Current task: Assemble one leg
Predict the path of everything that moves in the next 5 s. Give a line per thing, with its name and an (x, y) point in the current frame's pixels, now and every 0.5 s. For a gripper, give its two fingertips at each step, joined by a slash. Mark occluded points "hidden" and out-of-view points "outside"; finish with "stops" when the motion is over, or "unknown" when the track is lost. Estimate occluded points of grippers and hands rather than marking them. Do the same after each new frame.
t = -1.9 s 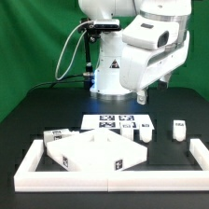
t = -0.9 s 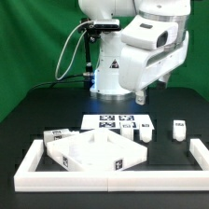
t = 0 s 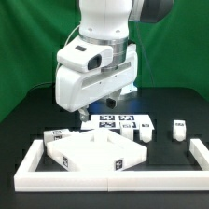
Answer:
white square tabletop: (97, 151) (97, 151) (97, 151) (97, 151) (97, 151) (101, 151) (117, 152) (139, 155) (156, 156) (164, 156) (167, 156)
gripper: (88, 119)/(109, 108) (64, 136)/(88, 125) (64, 137)/(87, 126) (50, 158)/(74, 146) (51, 166)/(71, 156) (60, 161)/(63, 160) (74, 160)/(76, 159) (92, 156)/(94, 155) (117, 157)/(120, 157) (118, 157)/(120, 157) (123, 153)/(126, 154)

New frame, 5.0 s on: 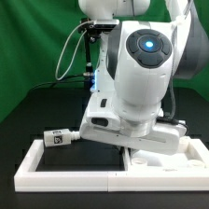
gripper: (123, 153)/(126, 154) (121, 149)/(132, 150) (121, 119)/(150, 123) (121, 120)/(150, 125) (131, 111)/(159, 116) (136, 109)/(163, 112) (138, 104)/(164, 108) (129, 112)/(153, 111) (128, 114)/(152, 112) (112, 123)/(132, 116) (115, 131)/(134, 124)

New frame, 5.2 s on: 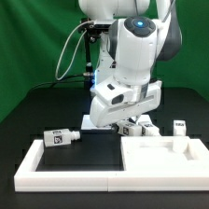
white table leg with tags: (129, 129) (123, 128) (116, 127) (115, 128) (115, 128) (115, 128) (115, 128) (117, 125) (122, 117) (127, 110) (138, 105)
gripper: (116, 131)/(131, 125) (117, 129)/(126, 126) (109, 126)/(119, 125) (104, 124)/(123, 122) (104, 126)/(128, 125) (102, 119)/(127, 119) (102, 125)/(127, 125) (106, 127)/(125, 126) (113, 115)/(124, 115) (119, 105)/(131, 104) (138, 95)/(151, 95)

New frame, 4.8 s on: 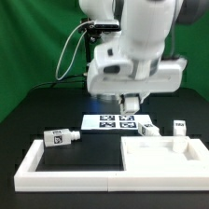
white table leg with tags: (130, 106) (150, 104) (163, 109) (165, 113) (168, 117) (170, 118) (189, 128) (194, 130) (197, 131) (197, 136) (197, 142)
gripper: (125, 101)/(137, 101) (143, 96)/(156, 96) (156, 100)/(170, 99) (156, 102)/(171, 101) (162, 108)/(177, 108) (162, 109)/(176, 109) (179, 118)/(194, 118) (186, 121)/(200, 121) (188, 121)/(202, 120) (188, 127)/(203, 125) (190, 131)/(204, 130)

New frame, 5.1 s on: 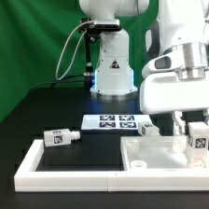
white table leg with tags: (198, 143) (197, 145) (197, 147) (197, 150) stops
gripper: (189, 133)/(204, 132) (187, 139)/(201, 138) (183, 140)/(207, 138) (169, 129)/(201, 126) (180, 138)/outside (182, 144)/outside (191, 143)/(205, 142) (191, 142)/(207, 144) (192, 141)/(202, 146) (184, 141)/outside (183, 143)/outside

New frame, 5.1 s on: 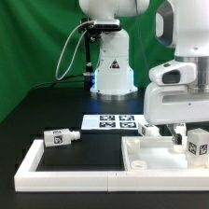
white table leg with tags: (198, 150) (196, 150) (197, 150) (197, 151) (197, 151) (198, 151) (198, 151) (195, 151) (193, 151) (194, 151) (196, 152)
gripper: (182, 143)/outside (183, 145)/(207, 140) (189, 144)/(204, 143) (190, 143)/(204, 146) (191, 142)/(200, 146) (191, 138)/outside (176, 145)/outside (178, 146)/(204, 143) (190, 143)/(206, 143) (193, 143)/(203, 147) (191, 143)/(204, 148)

